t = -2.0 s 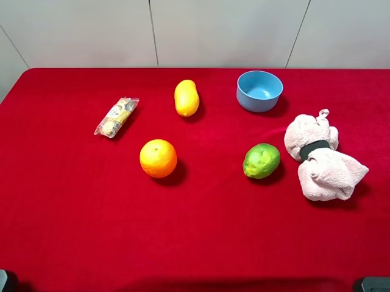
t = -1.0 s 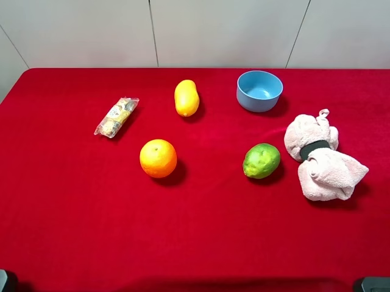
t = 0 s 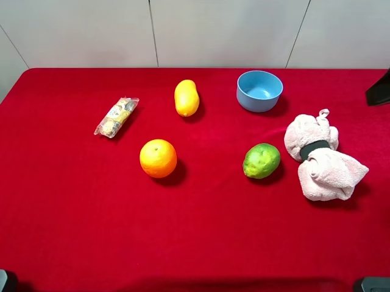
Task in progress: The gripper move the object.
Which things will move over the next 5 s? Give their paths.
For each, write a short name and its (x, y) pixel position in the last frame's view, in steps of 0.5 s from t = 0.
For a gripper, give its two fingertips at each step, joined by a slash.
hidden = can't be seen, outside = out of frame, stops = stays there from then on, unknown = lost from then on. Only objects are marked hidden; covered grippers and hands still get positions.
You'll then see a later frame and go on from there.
pink rolled towel with black band: (322, 158) (322, 158) (322, 158) (322, 158) (322, 158) (325, 158) (326, 158) (325, 159) (326, 159) (336, 153) (329, 140)
black robot gripper: (367, 105)/(389, 103) (341, 119)/(386, 114) (323, 129)/(375, 124) (312, 137)/(359, 133) (301, 145)/(343, 141) (296, 156)/(336, 151) (296, 162)/(332, 155) (304, 161)/(326, 155) (305, 162)/(326, 156) (312, 155)/(335, 149) (303, 142)/(328, 136)

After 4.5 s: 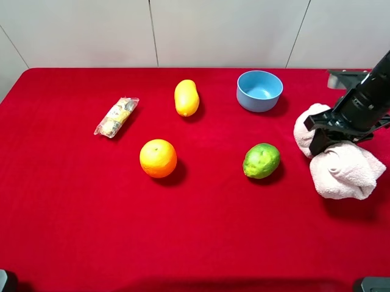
pink rolled towel with black band: (336, 153) (329, 139) (322, 126) (310, 108) (274, 107) (245, 116) (214, 122) (147, 135) (95, 145) (88, 152) (86, 161)
black robot gripper: (313, 155)/(336, 149) (303, 142)/(328, 135) (293, 129)/(321, 121) (278, 113)/(307, 104) (243, 112)/(273, 102) (214, 121)/(244, 111) (183, 126)/(214, 115) (120, 141)/(148, 128) (74, 151)/(99, 138) (68, 159)/(92, 146) (68, 168)/(90, 156)

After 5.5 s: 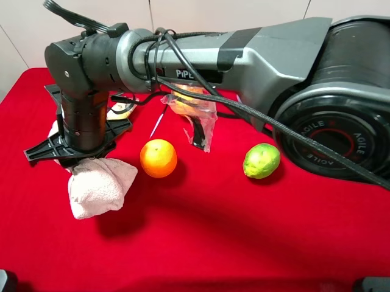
black robot gripper: (74, 174)/(94, 162) (76, 175)/(96, 163) (70, 177)/(99, 162) (57, 182)/(107, 159) (61, 171)/(111, 142) (64, 157)/(115, 126) (67, 143)/(121, 110) (76, 132)/(132, 99) (133, 117)/(186, 84) (219, 98)/(269, 69) (313, 96)/(358, 75)

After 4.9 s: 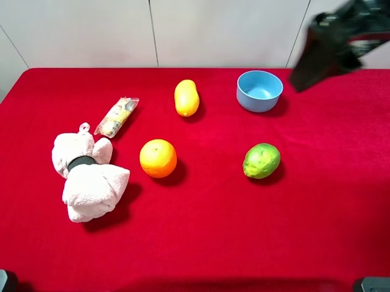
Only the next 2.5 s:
black robot gripper: (296, 91)/(349, 67) (367, 111)/(388, 99) outside outside outside outside

